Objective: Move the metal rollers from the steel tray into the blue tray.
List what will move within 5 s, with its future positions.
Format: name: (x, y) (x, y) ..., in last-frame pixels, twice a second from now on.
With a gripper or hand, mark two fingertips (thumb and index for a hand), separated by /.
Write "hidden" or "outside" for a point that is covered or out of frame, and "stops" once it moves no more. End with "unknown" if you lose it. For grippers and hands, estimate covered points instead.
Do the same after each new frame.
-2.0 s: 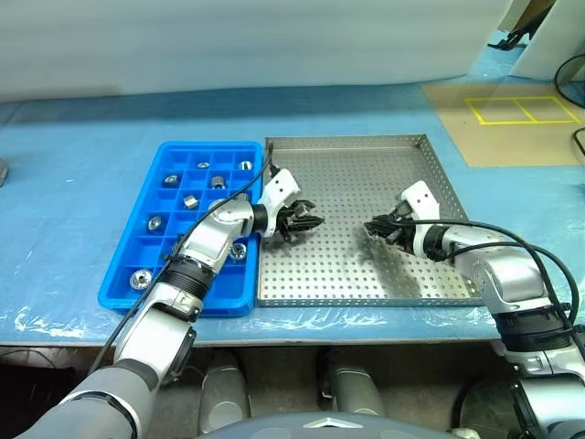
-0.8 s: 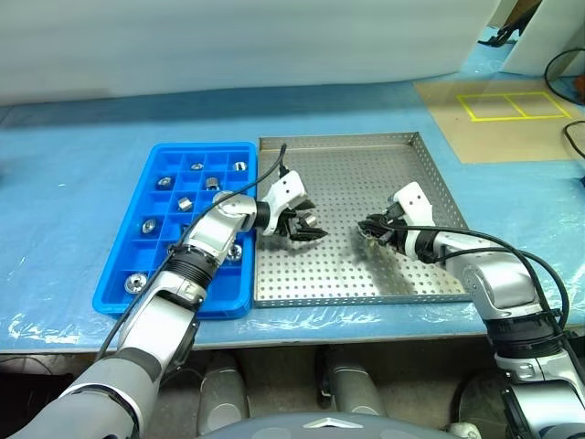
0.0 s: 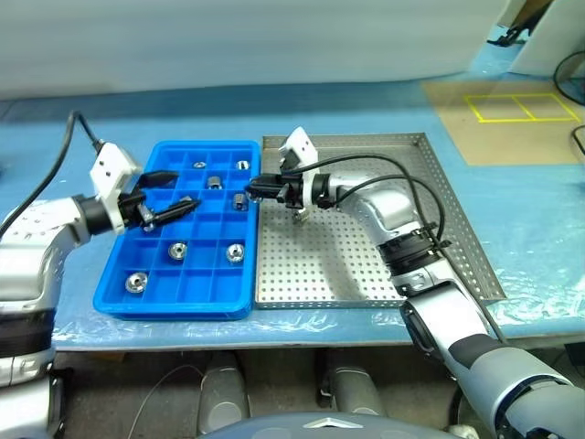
small metal roller: (254, 194) (217, 219) stops
left gripper: (179, 175)/(201, 201) (132, 195)/(162, 217) (144, 189)/(173, 211) (156, 185)/(183, 208) (167, 181)/(194, 204) (175, 178)/(203, 201) (194, 181)/(219, 204) (203, 185)/(227, 209) (205, 186)/(229, 210) (203, 183)/(228, 207) (203, 179)/(230, 202)
right gripper: (250, 180)/(244, 189) (210, 205)/(206, 215) (212, 209)/(207, 218) (234, 191)/(230, 202) (259, 172)/(257, 183) (276, 159)/(278, 170) (271, 161)/(272, 173) (267, 163)/(269, 174) stops

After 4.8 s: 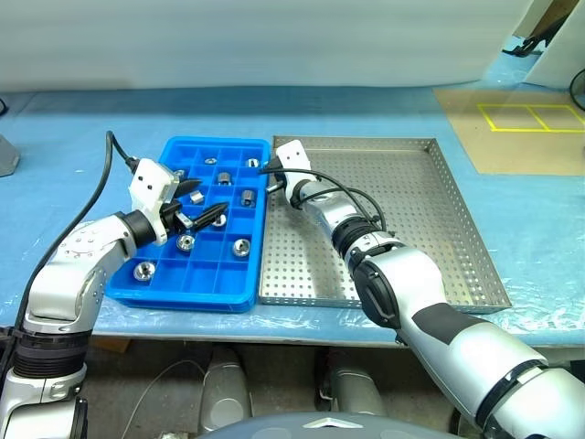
small metal roller: (218, 220) (218, 220) (217, 220) (217, 220) (217, 220) (218, 220) (218, 220) (214, 222) (210, 224) stops
left gripper: (202, 180)/(229, 203) (205, 178)/(232, 200) (207, 177)/(233, 199) (207, 177)/(234, 200) (207, 180)/(234, 202) (207, 182)/(233, 204) (207, 184)/(232, 206) (220, 188)/(241, 211) (233, 192)/(250, 217) (242, 195)/(258, 221) (237, 197)/(256, 223)
right gripper: (265, 164)/(269, 175) (266, 164)/(270, 175) (269, 164)/(272, 175) (271, 164)/(273, 175) (269, 164)/(270, 174) (263, 165)/(262, 174) (260, 166)/(257, 174) (295, 182)/(291, 189) (331, 198)/(326, 203) (349, 206)/(345, 211) (335, 205)/(328, 215)

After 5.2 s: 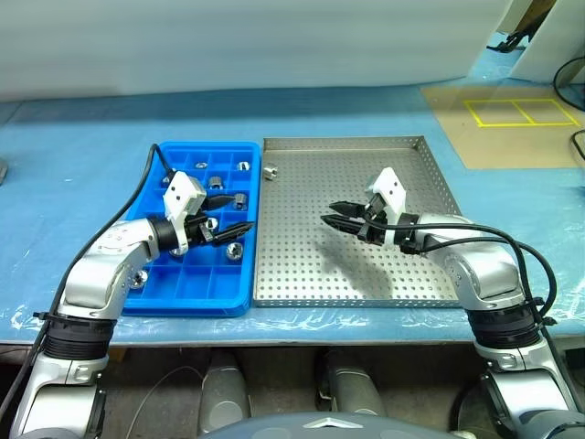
large metal roller: (270, 172) (270, 172) (272, 172) (270, 201) (267, 238) (266, 272) (303, 243) (311, 240) stops
left gripper: (235, 198)/(254, 223) (232, 192)/(254, 219) (225, 186)/(249, 213) (220, 189)/(241, 218) (217, 191)/(237, 220) (219, 189)/(240, 219) (221, 189)/(242, 219) (224, 189)/(245, 219) (229, 191)/(250, 219) (227, 198)/(248, 226) (218, 191)/(239, 219)
right gripper: (328, 205)/(320, 217) (327, 187)/(306, 213) (318, 193)/(301, 223) (326, 211)/(309, 240) (327, 215)/(309, 243) (328, 214)/(309, 243) (328, 213)/(310, 242) (329, 213)/(311, 241) (302, 220)/(286, 252) (306, 229)/(292, 259) (304, 231)/(296, 248)
human hand: outside outside outside outside (283, 207)/(278, 202) (276, 273)/(257, 265) (301, 236)/(292, 233) (379, 109)/(362, 99) outside outside outside

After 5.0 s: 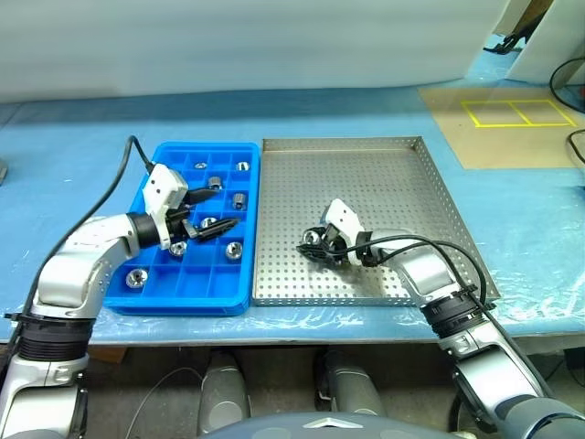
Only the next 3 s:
small metal roller: (209, 224) hidden hidden hidden (228, 217) hidden hidden
large metal roller: (312, 239) (268, 249) (216, 267) (200, 272) (212, 274) stops
left gripper: (218, 191)/(239, 219) (181, 182)/(209, 209) (148, 179)/(182, 205) (145, 176)/(179, 201) (170, 172)/(203, 196) (212, 174)/(241, 198) (247, 175)/(273, 198)
right gripper: (304, 231)/(296, 248) (263, 241)/(251, 261) (214, 257)/(200, 282) (209, 242)/(195, 270) (246, 192)/(232, 221) (300, 179)/(282, 205) (328, 177)/(305, 200)

